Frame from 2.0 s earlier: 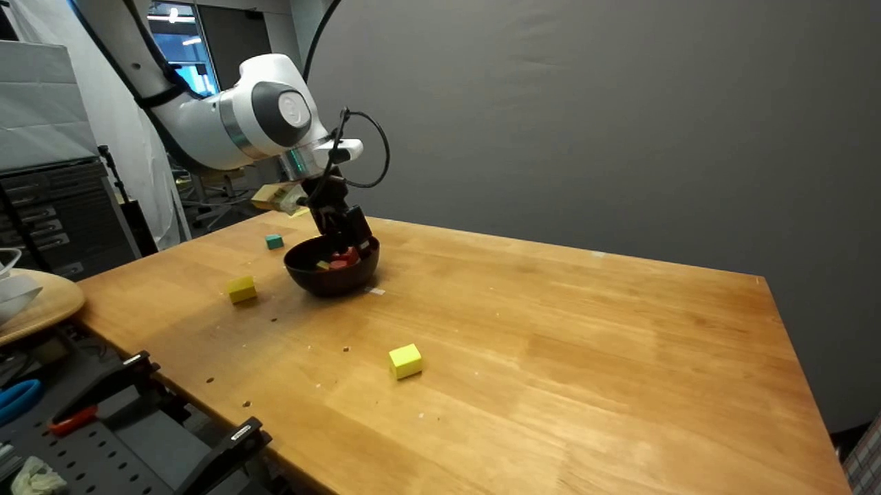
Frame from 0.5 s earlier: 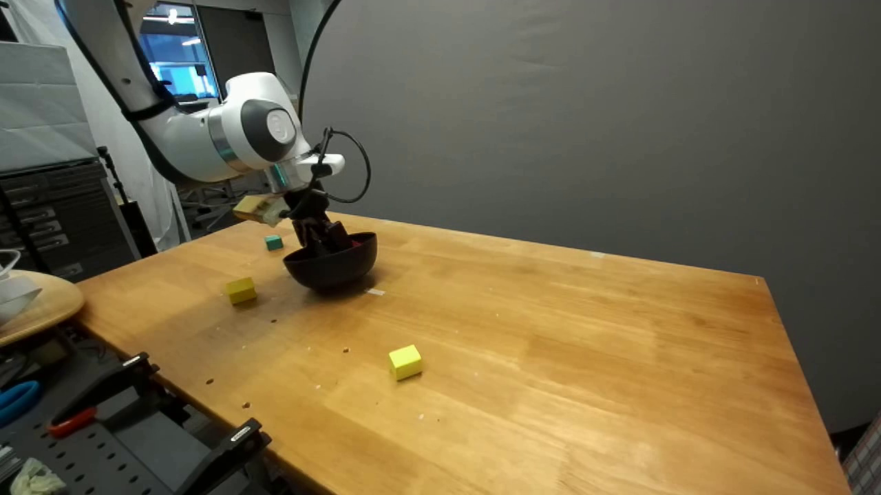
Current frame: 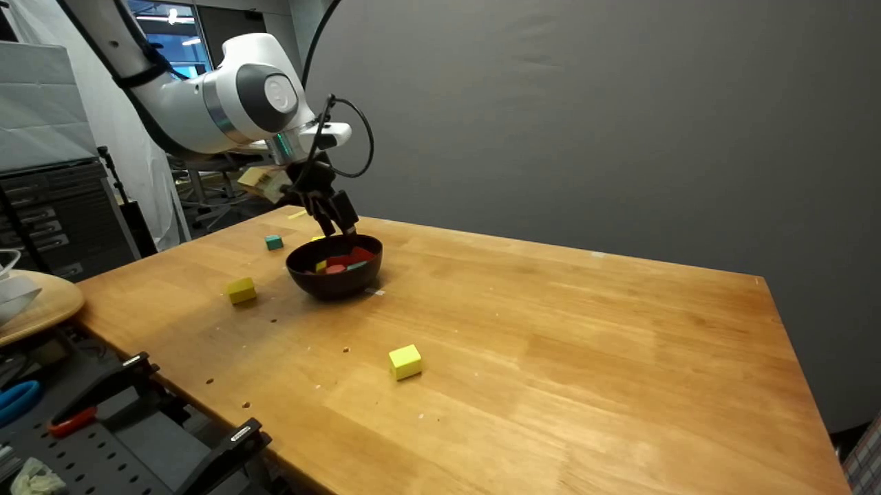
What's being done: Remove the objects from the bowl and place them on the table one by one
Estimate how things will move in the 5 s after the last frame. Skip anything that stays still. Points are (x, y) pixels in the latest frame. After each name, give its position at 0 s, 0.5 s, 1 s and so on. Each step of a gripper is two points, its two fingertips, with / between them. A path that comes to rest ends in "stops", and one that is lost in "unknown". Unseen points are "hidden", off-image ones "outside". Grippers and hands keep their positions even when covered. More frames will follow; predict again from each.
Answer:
small red block: (325, 272) (325, 272) (325, 272) (325, 272) hidden (311, 272) (319, 232) (358, 200) (398, 224) (403, 253) (407, 280)
large red cube: (337, 263) (337, 263) (337, 263) (337, 263) hidden (330, 267) (341, 225) (381, 193) (422, 218) (427, 251) (437, 285)
gripper: (354, 243)/(332, 235) (353, 255)/(336, 247) (349, 262)/(331, 253) (324, 278)/(300, 268) (339, 296)/(316, 289) (340, 294)/(321, 289) (342, 233)/(322, 230) (384, 189)/(365, 185) (432, 243)/(415, 233) (433, 279)/(418, 265) (430, 291)/(414, 275)

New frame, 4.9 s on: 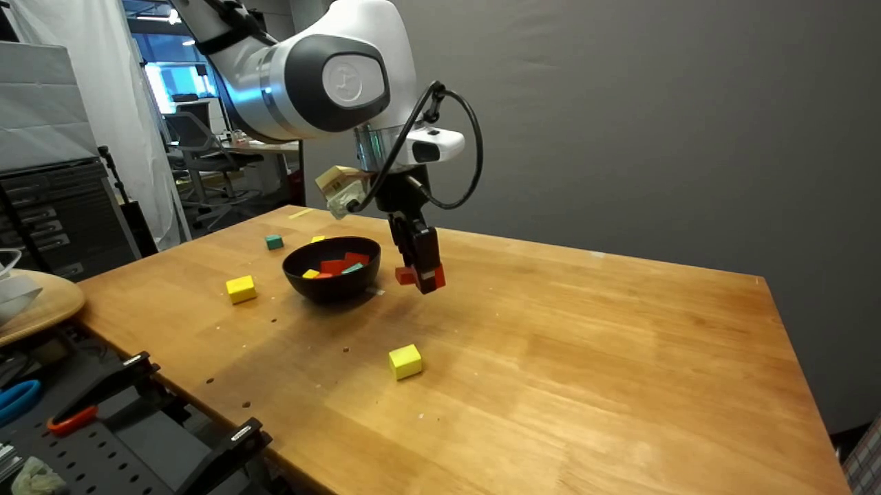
small red block: (405, 275) (418, 307) stops
large red cube: (429, 276) (485, 336) stops
gripper: (430, 291)/(415, 276) (421, 285)/(399, 264) (397, 269)/(375, 249) (369, 226)/(349, 212) (363, 242)/(344, 227) (344, 274)/(328, 258) (347, 273)/(333, 256) (351, 278)/(338, 261) (350, 281)/(339, 263) (364, 264)/(353, 247) (362, 260)/(354, 245)

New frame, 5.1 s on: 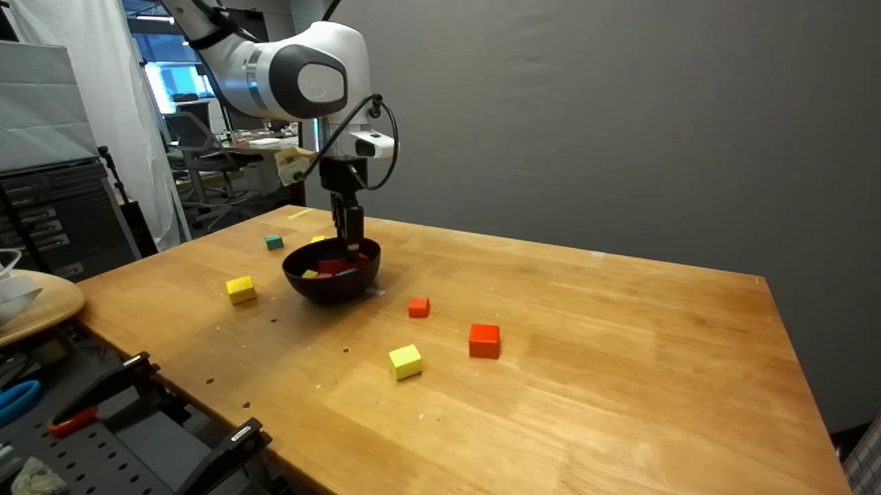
red cylinder block: (325, 279) (325, 279) (325, 279) (325, 279) (325, 279) hidden hidden (361, 240) (420, 237) (441, 254) (456, 271)
gripper: (354, 262)/(346, 248) (333, 262)/(317, 246) (327, 275)/(313, 262) (332, 278)/(315, 264) (336, 277)/(319, 265) (330, 290)/(315, 278) (327, 291)/(318, 285) (361, 243)/(350, 238) (424, 233)/(415, 227) (442, 271)/(429, 259) (417, 231)/(399, 217)

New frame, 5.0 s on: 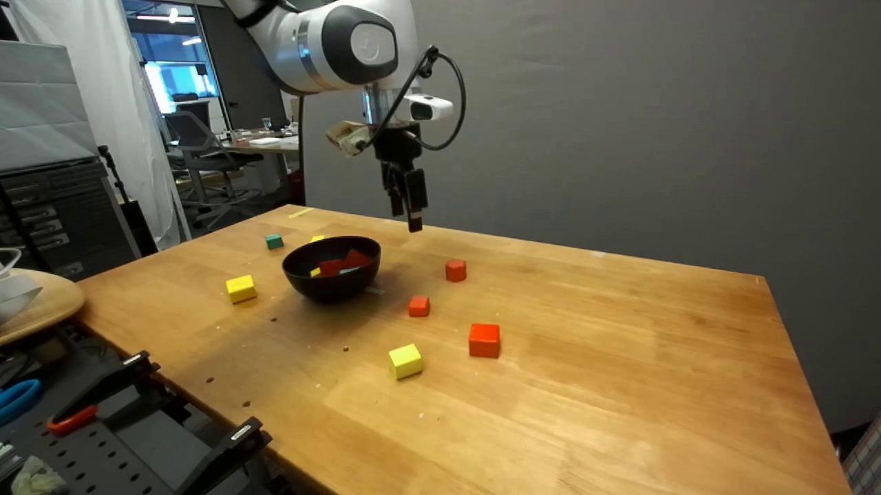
red wedge block: (330, 268) (330, 268) (330, 268) (331, 269) (333, 267) (335, 265) (337, 264) (344, 246) (351, 202) (369, 228) (385, 241)
red rectangular block: (355, 260) (355, 260) (355, 260) (355, 260) (356, 258) (357, 257) (363, 254) (369, 243) (350, 260) stops
gripper: (417, 231)/(399, 217) (351, 233)/(335, 218) (335, 253)/(321, 237) (326, 274)/(314, 259) (326, 279)/(317, 265) (340, 275)/(333, 259) (344, 281)/(341, 273) (351, 257)/(347, 250) (357, 207)/(350, 200) (380, 240)/(371, 235) (397, 237)/(377, 228)

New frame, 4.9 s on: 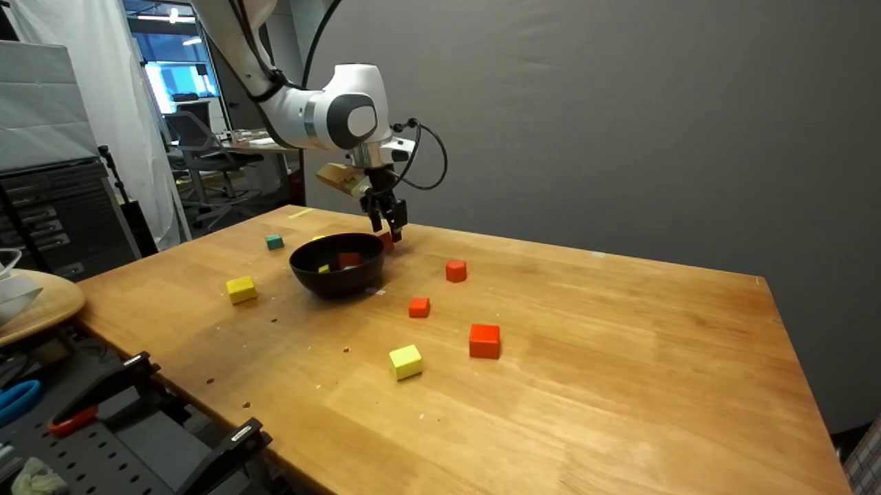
gripper: (397, 240)/(379, 232) (378, 199)/(345, 194) (362, 197)/(323, 193) (373, 245)/(338, 239) (374, 261)/(349, 256) (367, 269)/(346, 266) (349, 280)/(333, 277) (349, 270)/(338, 268) (339, 216)/(337, 216) (330, 218)/(311, 212) (356, 261)/(329, 246)

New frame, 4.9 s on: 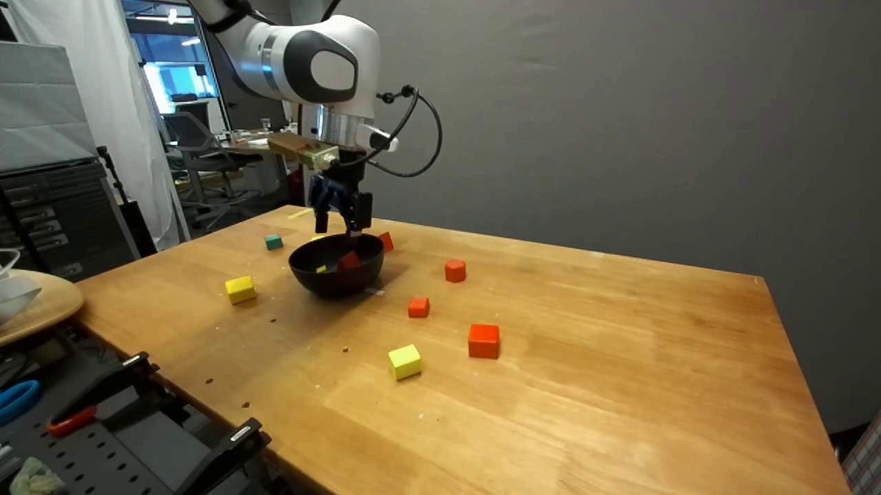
large teal block: hidden hidden hidden hidden hidden (340, 281) (340, 281) (340, 280) (337, 265) (286, 301) (235, 336)
gripper: (351, 249)/(323, 235) (359, 280)/(334, 264) (362, 283)/(336, 269) (327, 291)/(309, 284) (316, 276)/(313, 276) (334, 273)/(320, 269) (355, 285)/(327, 275) (356, 294)/(339, 288) (355, 270)/(340, 265) (314, 241)/(303, 235) (245, 321)/(239, 308)

